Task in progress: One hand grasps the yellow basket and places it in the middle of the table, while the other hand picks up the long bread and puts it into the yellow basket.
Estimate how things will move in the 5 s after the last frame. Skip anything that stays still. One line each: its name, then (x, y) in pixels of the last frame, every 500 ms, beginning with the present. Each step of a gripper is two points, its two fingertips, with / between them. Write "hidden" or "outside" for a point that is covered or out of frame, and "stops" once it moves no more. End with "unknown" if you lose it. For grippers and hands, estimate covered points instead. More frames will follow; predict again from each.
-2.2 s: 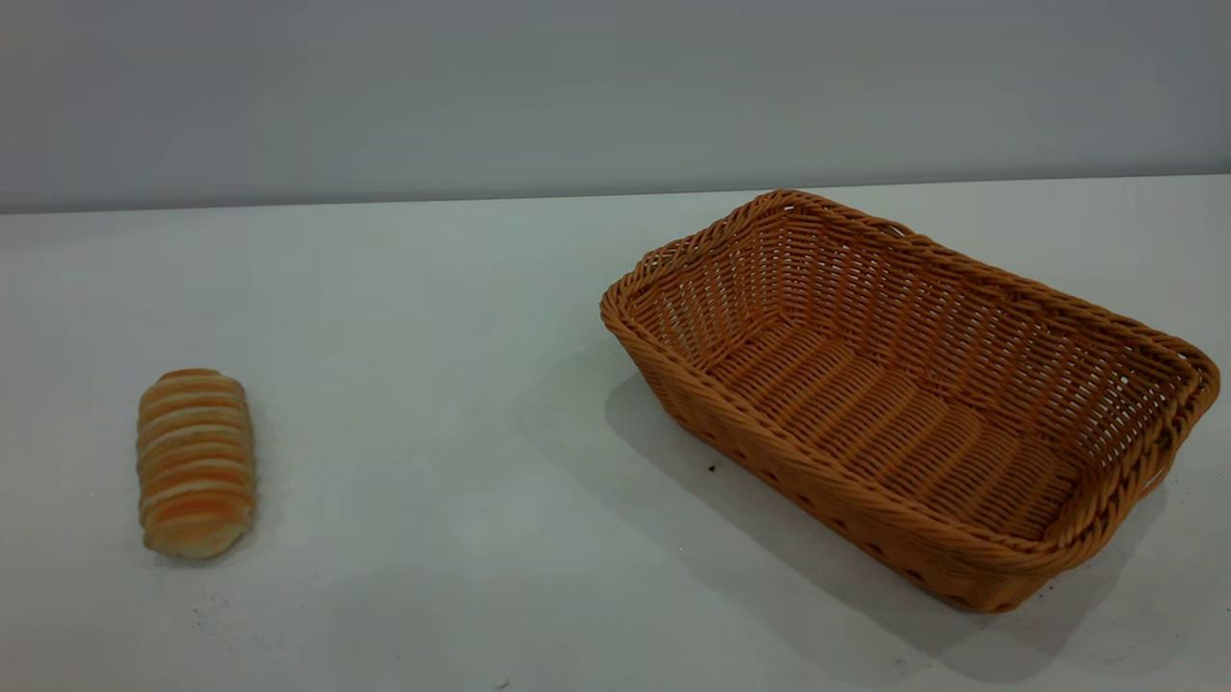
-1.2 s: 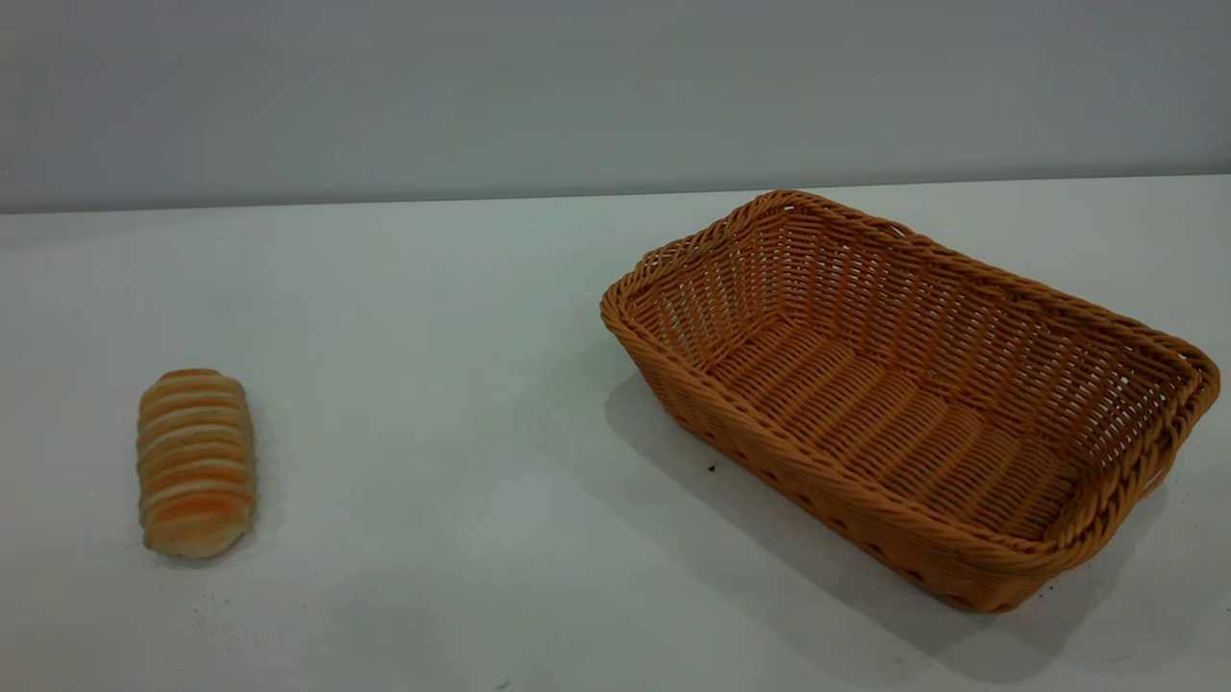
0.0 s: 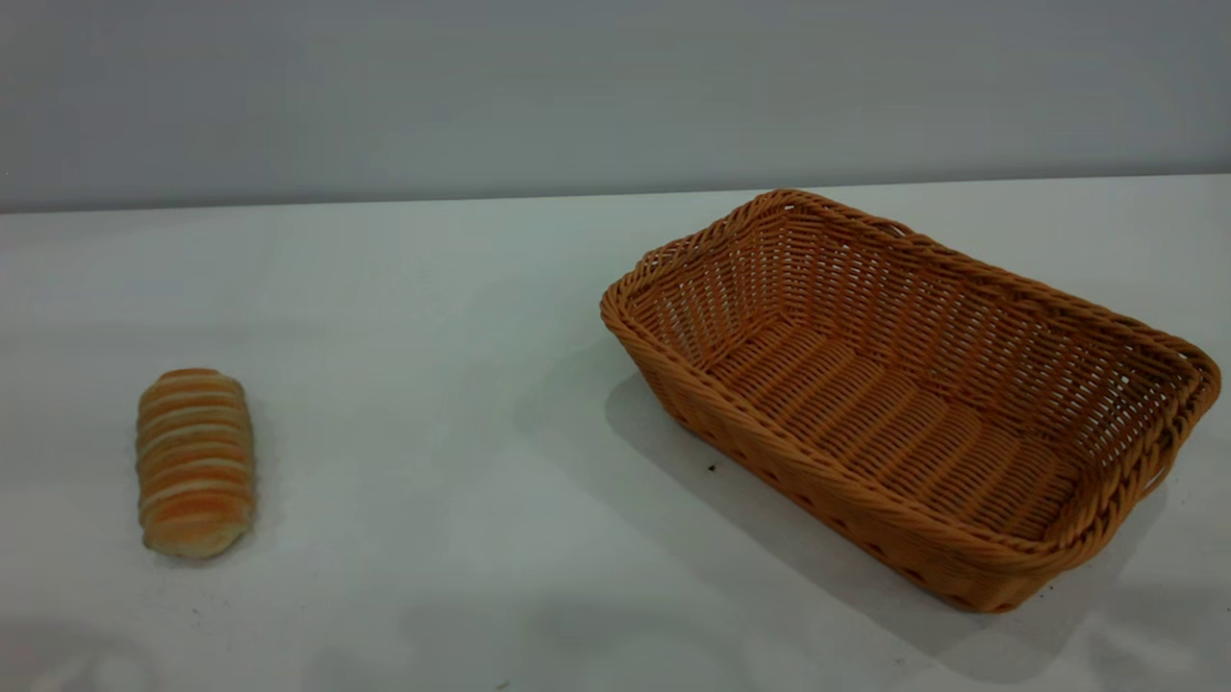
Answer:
woven wicker basket: (910, 400) (910, 400) (910, 400) (841, 398) (749, 396) (658, 395) (583, 437) (580, 447) stops
robot's left gripper: outside outside outside outside outside outside outside outside outside/(81, 394) (85, 477)/(176, 466) (154, 477)/(234, 466)
robot's right gripper: outside (1125, 350)/outside (1085, 430)/(1207, 456) (1061, 497)/(1174, 522) (1085, 477)/(1094, 479) (944, 406)/(951, 408) (819, 431)/(833, 434) (767, 386)/(865, 392) (768, 258)/(869, 259) (787, 205)/(886, 214) (819, 181)/(912, 195)

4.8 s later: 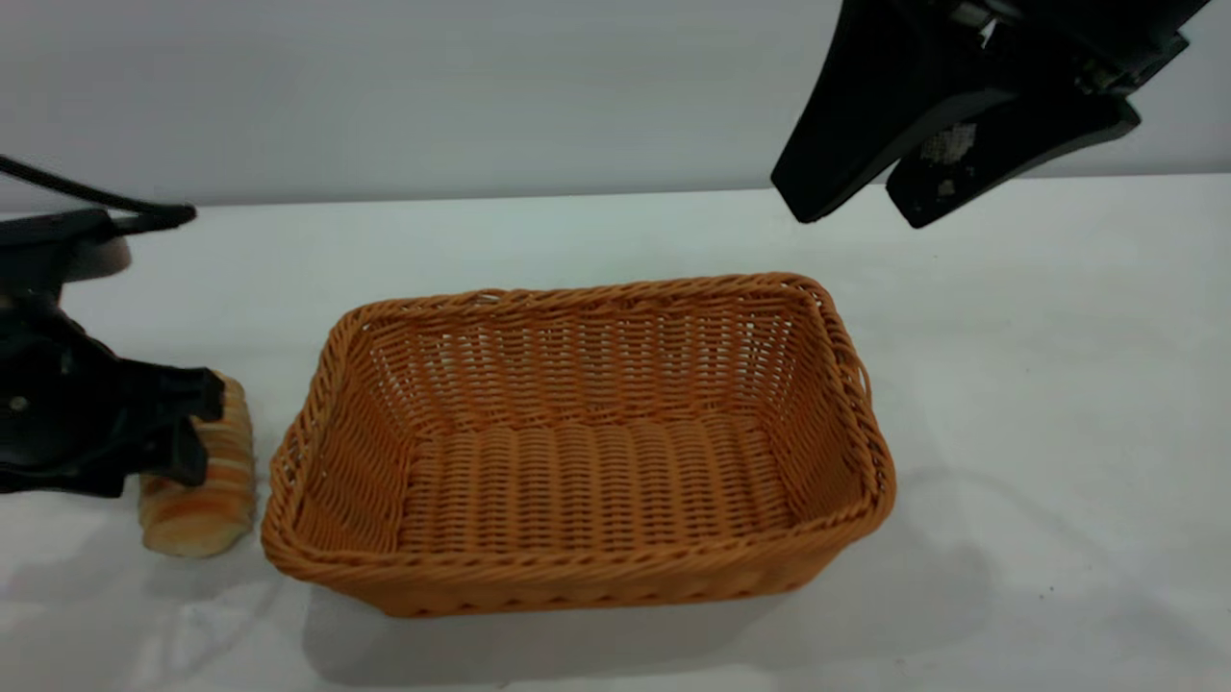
long ridged bread: (196, 463) (202, 463) (188, 385) (253, 187) (327, 297) (400, 421) (434, 473) stops
robot's left gripper: (126, 482)/(210, 471) (173, 489)/(246, 479) (186, 399)/(198, 397) (244, 199)/(258, 198) (397, 396)/(410, 398) (390, 387)/(464, 398) (284, 111)/(378, 136) outside outside outside outside
robot's right gripper: (804, 194)/(900, 205) (830, 149)/(920, 165) (854, 97)/(943, 117) (898, 6)/(985, 37) outside outside outside outside outside outside outside

